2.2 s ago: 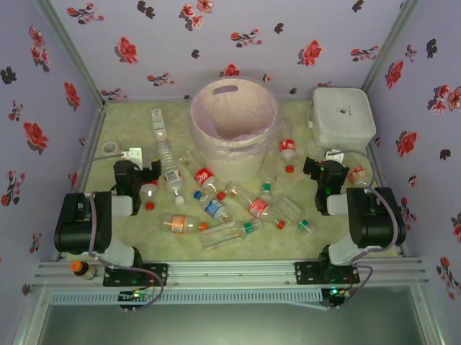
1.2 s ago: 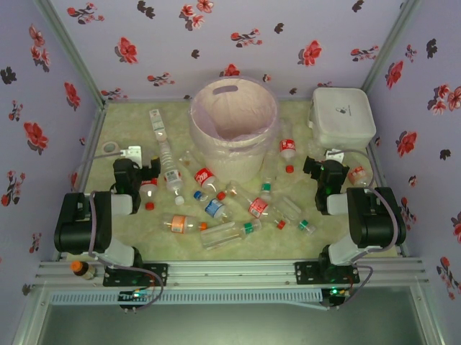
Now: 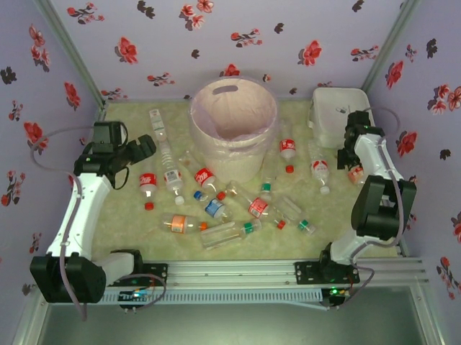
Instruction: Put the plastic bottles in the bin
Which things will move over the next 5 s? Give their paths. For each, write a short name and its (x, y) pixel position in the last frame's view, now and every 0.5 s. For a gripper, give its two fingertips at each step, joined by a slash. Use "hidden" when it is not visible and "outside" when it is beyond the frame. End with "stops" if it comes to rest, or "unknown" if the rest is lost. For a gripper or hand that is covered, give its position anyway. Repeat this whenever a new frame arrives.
orange-label bottle with red cap: (356, 172) (353, 173) (351, 171) (346, 152) (305, 102) (263, 75) (236, 103) (231, 129) (231, 134) stops
red-label cola bottle: (148, 180) (148, 180) (148, 180) (148, 180) (148, 180) (148, 180) (148, 180) (148, 180) (148, 179) (148, 177) (133, 139)
robot's left gripper: (125, 156)/(149, 145) (141, 158)/(160, 144) (145, 158)/(161, 141) (141, 164)/(157, 146) (132, 182)/(150, 166) (132, 189)/(148, 174) (132, 190)/(148, 177) (133, 187)/(149, 176) (135, 188)/(150, 178) (139, 187)/(151, 178) (125, 152)/(137, 144)
robot's right gripper: (348, 166)/(377, 165) (337, 174)/(362, 171) (337, 172)/(357, 170) (349, 154)/(366, 155) (327, 108)/(340, 113) (256, 68)/(269, 68) (227, 114)/(239, 111) (224, 134)/(245, 127) (233, 110)/(260, 100) (267, 118)/(297, 113) (281, 124)/(304, 130)

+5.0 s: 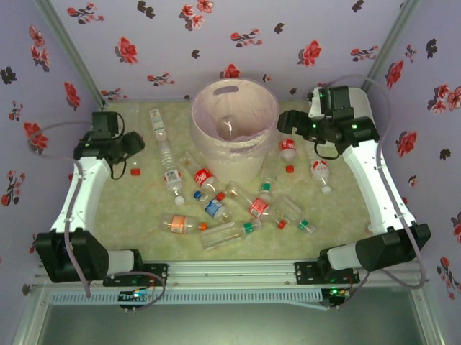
red-label cola bottle: (133, 139) (164, 58) (244, 86) (235, 101) (226, 115) (218, 129) stops
white-capped bottle with red and white label: (318, 166) (318, 166) (318, 166) (318, 166) (318, 166) (318, 166) (318, 166) (323, 159) (326, 123) (277, 88) (242, 94)
robot's left gripper: (125, 151)/(137, 143) (150, 75)/(164, 73) (226, 94)/(237, 95) (220, 118)/(239, 120) (217, 100)/(242, 103) (163, 104)/(192, 104) (135, 168)/(160, 157) (132, 159)/(157, 147) (129, 136)/(152, 123) (136, 136)/(156, 122) (141, 136)/(159, 124)
robot's right gripper: (281, 124)/(304, 130) (274, 120)/(290, 131) (269, 116)/(285, 127) (272, 108)/(292, 119) (313, 131)/(342, 134) (312, 154)/(333, 151) (306, 153)/(326, 150) (311, 151)/(324, 149) (326, 105)/(339, 106) (285, 35)/(293, 38) (235, 85)/(244, 85)

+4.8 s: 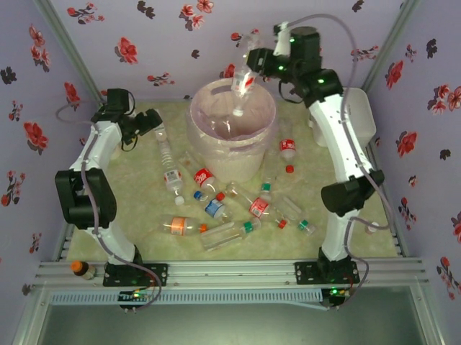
white-capped bottle with red and white label: (246, 74) (237, 118) (243, 127) (245, 128) stops
square clear bottle with white label: (158, 125) (158, 125) (158, 125) (158, 125) (158, 125) (158, 125) (157, 125) (156, 127) (170, 121) (196, 107) (223, 94)
robot's left gripper: (137, 135)/(157, 122) (142, 134)/(160, 122) (146, 134)/(164, 124) (151, 139)/(171, 130) (153, 135)/(166, 129) (153, 134)/(164, 129) (145, 131)/(166, 122) (150, 139)/(166, 132) (143, 124)/(156, 119) (167, 63)/(185, 64) (216, 95)/(232, 97)
robot's right gripper: (248, 57)/(256, 59) (232, 103)/(240, 102) (225, 103)/(251, 98) (245, 88)/(275, 83) (270, 108)/(299, 108) (285, 106)/(312, 109) (285, 106)/(311, 108) (287, 109)/(313, 111) (287, 106)/(313, 108) (263, 78)/(282, 81) (285, 80)/(309, 82)

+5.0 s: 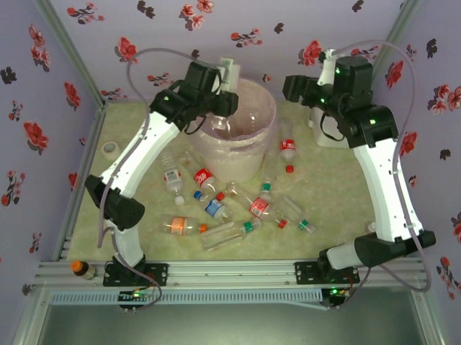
square clear bottle with white label: (225, 93) (225, 108) (224, 124) hidden hidden hidden hidden hidden hidden hidden hidden
red-label cola bottle: (287, 146) (287, 146) (287, 146) (287, 146) (290, 142) (293, 137) (295, 126) (292, 92) (267, 80) (234, 104) (234, 124)
robot's left gripper: (217, 98)/(232, 101) (215, 112)/(235, 114) (213, 111)/(238, 114) (185, 109)/(213, 108) (144, 157)/(170, 147) (152, 167)/(174, 154) (159, 163)/(177, 148) (157, 169)/(176, 154) (163, 172)/(180, 162) stops
robot's right gripper: (289, 82)/(313, 84) (306, 119)/(331, 122) (305, 125)/(330, 129) (288, 129)/(309, 132) (280, 127)/(299, 130) (283, 133)/(296, 135) (299, 104)/(311, 107) (315, 71)/(325, 75) (256, 44)/(263, 45) (224, 93)/(231, 91) (223, 118)/(238, 112)

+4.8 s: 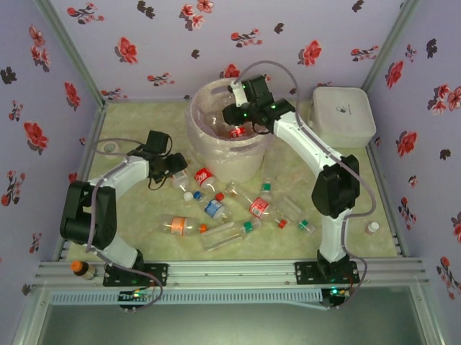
clear water bottle with white cap: (176, 172) (177, 173) (177, 174) (176, 170) (170, 149) (187, 111) (210, 69) (224, 91) (238, 113) (246, 117) (252, 117)
robot's left gripper: (166, 174)/(182, 165) (164, 174)/(185, 163) (165, 173)/(186, 162) (174, 180)/(186, 173) (166, 161)/(178, 157) (144, 97)/(158, 93) (203, 74)/(216, 74) (227, 118)/(244, 118) (223, 114)/(249, 114) (224, 103)/(248, 103) (235, 100)/(256, 100)
robot's right gripper: (225, 115)/(233, 112) (221, 117)/(243, 108) (247, 87)/(277, 79) (288, 124)/(317, 124) (288, 117)/(316, 120) (282, 120)/(306, 126) (269, 116)/(284, 124) (268, 115)/(283, 123) (268, 114)/(286, 123) (279, 109)/(299, 117) (293, 113)/(315, 122)

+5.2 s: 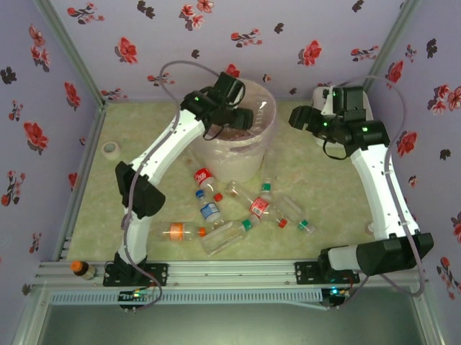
small square bottle with green neck: (295, 213) (295, 213) (294, 214) (292, 216) (291, 217) (295, 209) (303, 189) (304, 93) (250, 63) (252, 91) (251, 106)
robot's left gripper: (229, 118)/(247, 120) (220, 116)/(243, 118) (189, 106)/(215, 105) (157, 137)/(182, 129) (161, 137)/(185, 129) (164, 138)/(187, 130) (170, 137)/(192, 128) (173, 137)/(194, 128) (168, 131)/(191, 123) (183, 120)/(204, 111) (185, 124)/(205, 116)
robot's right gripper: (294, 118)/(316, 127) (300, 158)/(321, 165) (282, 194)/(306, 191) (274, 204)/(299, 200) (286, 200)/(309, 201) (286, 204)/(304, 208) (299, 175)/(313, 180) (311, 76)/(325, 81) (248, 47)/(263, 45) (239, 79)/(252, 75) (237, 95)/(250, 91)

